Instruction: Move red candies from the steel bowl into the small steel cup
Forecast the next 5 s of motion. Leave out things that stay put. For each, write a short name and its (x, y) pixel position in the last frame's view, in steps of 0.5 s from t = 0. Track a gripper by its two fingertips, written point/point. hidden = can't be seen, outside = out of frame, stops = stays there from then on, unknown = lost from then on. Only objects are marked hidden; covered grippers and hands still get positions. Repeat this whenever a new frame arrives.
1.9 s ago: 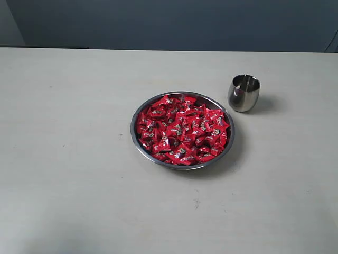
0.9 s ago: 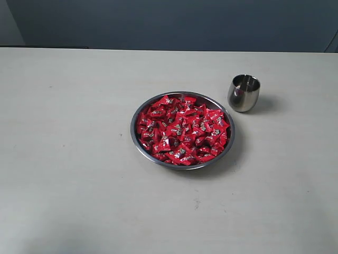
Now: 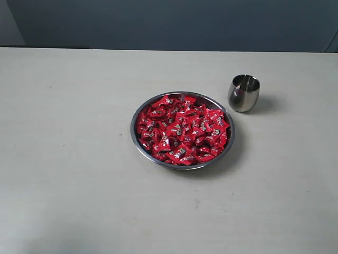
robot's right gripper: outside outside (280, 67)/(280, 67) (256, 77)/(258, 77) (214, 109)/(230, 111) (195, 123)/(211, 128) (188, 136)/(206, 138) (191, 138)/(209, 141) (189, 143)/(203, 145) (199, 135)/(199, 135) (210, 106)/(210, 106)

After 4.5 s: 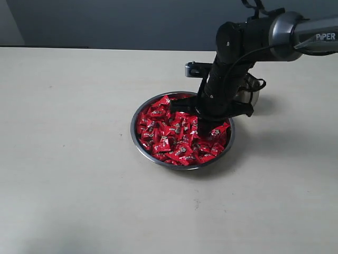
red wrapped candy: hidden hidden hidden (248, 68) (245, 86) hidden hidden hidden hidden hidden hidden
robot's right gripper: (199, 135)/(199, 135) (210, 106)/(210, 106) (265, 40)/(265, 40) (253, 70)/(254, 70) (245, 78)/(260, 75) (217, 73)/(232, 73) (180, 107)/(195, 101) (188, 129)/(203, 123) (178, 140)/(193, 136) (174, 148)/(189, 145) (171, 149)/(186, 146)

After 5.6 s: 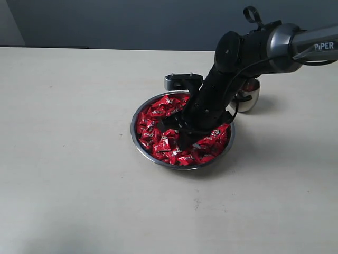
red wrapped candy: (178, 151) (218, 89) (251, 59) (250, 76) hidden hidden hidden hidden hidden hidden hidden
robot's right gripper: (179, 148)/(179, 148) (221, 84)/(221, 84) (258, 51)/(258, 51) (255, 69)/(255, 69) (244, 73)/(258, 71) (195, 96)/(207, 94) (209, 114)/(223, 112) (169, 139)/(182, 135) (174, 156)/(191, 148) (172, 155)/(190, 147) (177, 162)/(192, 155)

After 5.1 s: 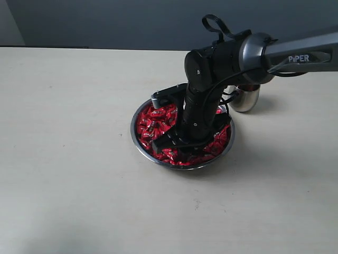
red wrapped candy: (195, 159) (195, 160) (195, 160) (195, 160) (195, 160) (195, 160) (195, 160) (195, 160) hidden hidden (198, 141)
robot's right gripper: (179, 162)/(191, 156) (186, 159)/(186, 159) (181, 145)/(182, 145) (190, 135)/(190, 135) (195, 142)/(195, 142) (185, 157)/(201, 150) (182, 160)/(200, 153) (182, 164)/(200, 157) (185, 167)/(201, 160) (189, 165)/(198, 161) (181, 146)/(190, 142)

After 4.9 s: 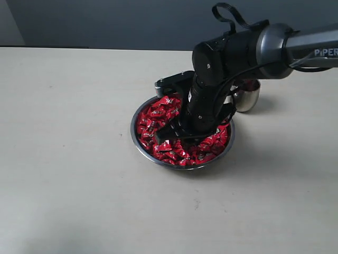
red wrapped candy: (192, 147) (234, 101) (260, 60) (253, 75) (247, 89) stops
robot's right gripper: (182, 149)/(191, 145) (232, 97)/(242, 94) (251, 58)/(261, 56) (246, 71)/(255, 69) (243, 76)/(258, 73) (219, 81)/(233, 80) (186, 98)/(199, 94) (166, 127)/(177, 120) (168, 132)/(179, 124) (170, 136)/(178, 131) (174, 134)/(174, 133)

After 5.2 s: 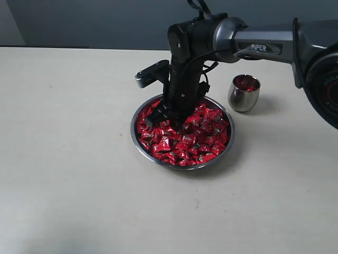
red wrapped candy: (170, 126) (178, 118) (205, 97) (238, 73) (247, 75) (247, 77) (246, 83) (245, 86) stops
robot's right gripper: (173, 129)/(173, 129) (184, 125)/(184, 124) (205, 98)/(205, 98) (253, 58)/(254, 58) (249, 73)/(249, 73) (250, 75)/(250, 74) (243, 78)/(256, 74) (212, 90)/(225, 87) (182, 94)/(195, 91) (171, 130)/(184, 126) (153, 143)/(170, 136)

